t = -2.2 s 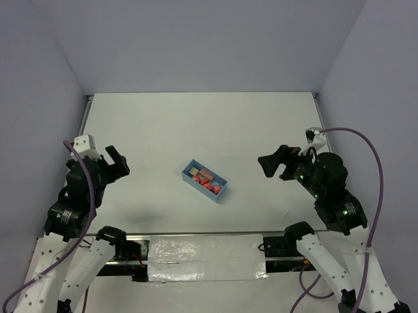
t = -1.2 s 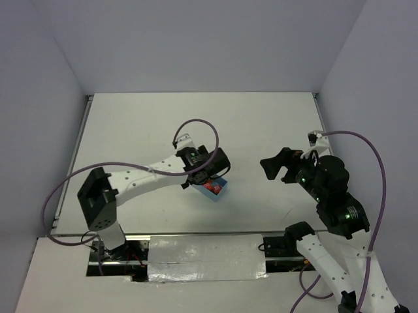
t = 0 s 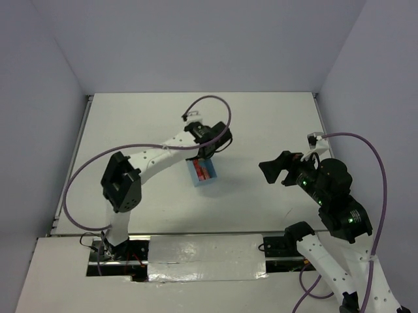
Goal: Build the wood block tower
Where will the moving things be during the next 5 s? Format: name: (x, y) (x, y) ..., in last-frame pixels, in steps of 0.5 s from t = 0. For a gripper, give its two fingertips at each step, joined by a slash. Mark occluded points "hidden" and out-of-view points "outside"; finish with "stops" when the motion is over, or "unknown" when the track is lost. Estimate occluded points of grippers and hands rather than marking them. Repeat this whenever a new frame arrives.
blue plastic bin: (201, 166) (200, 162) (196, 163) (197, 169) (197, 172) (197, 172) (197, 172) (201, 172) (203, 172) (204, 172) (212, 164)
red cube: (202, 178) (199, 172) (194, 173) hidden hidden hidden hidden hidden hidden hidden hidden
robot's left gripper: (187, 153)/(187, 153) (194, 146)/(194, 146) (196, 148)/(196, 149) (200, 154)/(211, 167) (191, 144)/(214, 150) (190, 161)/(211, 167) (185, 158)/(206, 164) (190, 159)/(210, 164) (191, 160)/(211, 164) (195, 162)/(215, 167) (196, 167)/(214, 172)
robot's right gripper: (259, 161)/(280, 160) (280, 157)/(303, 157) (281, 159)/(304, 159) (280, 159)/(303, 159) (275, 160)/(298, 159) (268, 166)/(289, 162) (264, 167)/(286, 163) stops

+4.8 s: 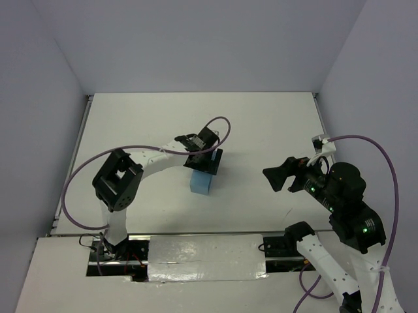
blue plastic bin: (204, 173) (219, 157) (219, 156) (214, 152) (202, 147) (194, 143) (203, 152) (199, 147) (196, 147) (208, 151) (206, 149)
red cube: hidden hidden (244, 193) (251, 203) stops
tan cube with red mark: hidden hidden hidden (238, 163) (238, 163) (239, 163) (241, 163) (247, 161) hidden hidden (248, 160)
robot's left gripper: (194, 167)/(214, 172) (219, 143)/(237, 148) (207, 149)/(222, 157) (204, 148)/(220, 156) (179, 152)/(198, 153) (182, 139)/(202, 139) (197, 144)/(211, 152) (187, 142)/(203, 149) (186, 143)/(202, 142) (203, 147)/(215, 148) (201, 147)/(214, 146)
robot's right gripper: (263, 167)/(284, 163) (266, 165)/(288, 162) (279, 161)/(303, 160) (278, 160)/(301, 162) (259, 159)/(276, 160) (245, 152)/(258, 156) (271, 150)/(289, 156) (270, 155)/(289, 160) (240, 157)/(252, 159) (222, 157)/(233, 158) (225, 150)/(236, 151)

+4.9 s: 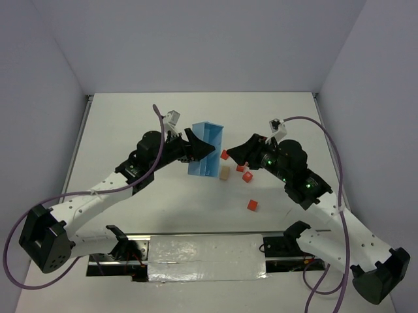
blue plastic bin: (206, 149) (207, 148) (235, 128) (270, 107) (284, 110) (287, 112) stops
red cube: (252, 205) (252, 205) (252, 205) (252, 205) (252, 205) (252, 205) (252, 205) (252, 205) (252, 205) (252, 206) (229, 195)
robot's left gripper: (201, 147)/(214, 147) (203, 147)/(216, 145) (193, 137)/(210, 132) (146, 144)/(166, 136) (132, 169)/(155, 166) (133, 170)/(156, 168) (123, 168)/(147, 164) (119, 168)/(144, 164) (121, 169)/(146, 165) stops
robot's right gripper: (227, 150)/(237, 152) (213, 155)/(221, 155) (238, 132)/(238, 132) (281, 109)/(281, 109) (290, 116)/(290, 116) (284, 99)/(287, 117) (237, 114)/(258, 125) (236, 174)/(258, 180) (241, 190)/(262, 197) (246, 198)/(262, 204) (246, 199)/(254, 201)

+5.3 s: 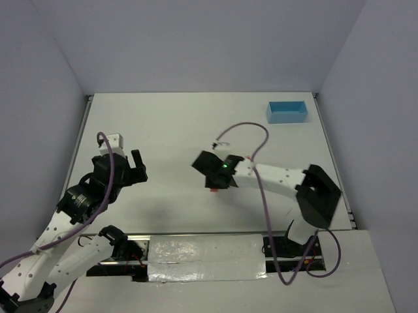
red cube: (214, 187) (165, 163) (173, 151) stops
red cube with white mark: hidden hidden hidden hidden (248, 177) (248, 177) (247, 177) hidden hidden (187, 152) (185, 151)
robot's left gripper: (118, 170)/(144, 165) (92, 176)/(115, 165) (89, 178)/(112, 166) (90, 178)/(113, 166) (96, 175)/(120, 165) (101, 172)/(126, 164) stops
robot's right gripper: (211, 183)/(220, 183) (160, 158)/(168, 157) (167, 149)/(176, 148) (182, 152)/(197, 149) (233, 161)/(252, 167) (243, 166)/(256, 173) (245, 171)/(256, 177) (246, 172)/(253, 176) (196, 150)/(204, 151) (184, 149)/(192, 149) (182, 149)/(189, 148)

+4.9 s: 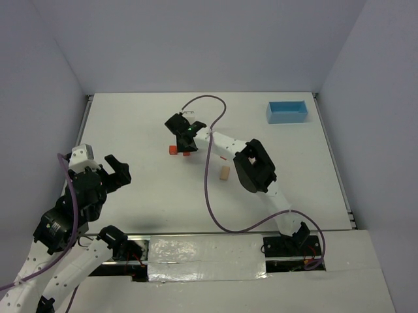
robot's left gripper: (103, 172)/(127, 163) (103, 172)/(127, 163) (103, 172)/(127, 163) (103, 172)/(127, 163) (103, 172)/(127, 163) (103, 172)/(127, 163) (103, 172)/(128, 163) (103, 172)/(128, 163) (103, 172)/(128, 163) (104, 171)/(129, 163) (115, 170)/(140, 165)
robot's right gripper: (183, 149)/(191, 149) (179, 148)/(188, 148) (182, 151)/(191, 151) (189, 140)/(194, 141) (198, 149)/(198, 149) (190, 148)/(190, 148) (188, 150)/(188, 150) (186, 150)/(186, 150) (186, 150)/(186, 150) (193, 143)/(205, 145) (232, 155)/(244, 157)

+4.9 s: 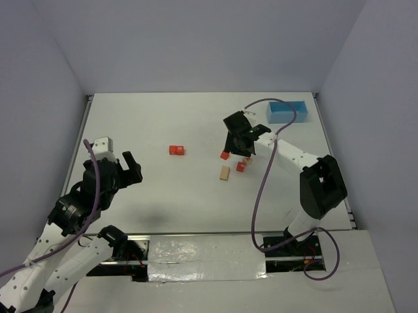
red cube with white mark: (240, 167) (240, 167) (242, 167) (243, 167) (241, 167) (229, 161) (183, 138) (180, 139) (177, 142) (175, 144) (175, 146)
robot's right gripper: (229, 150)/(241, 153) (233, 160)/(245, 162) (235, 161)/(248, 164) (237, 162)/(249, 165) (240, 164)/(247, 165) (228, 157)/(235, 158) (180, 137)/(187, 138) (176, 135)/(183, 136) (175, 140)/(182, 141) (171, 140)/(178, 141) (171, 143)/(178, 144)

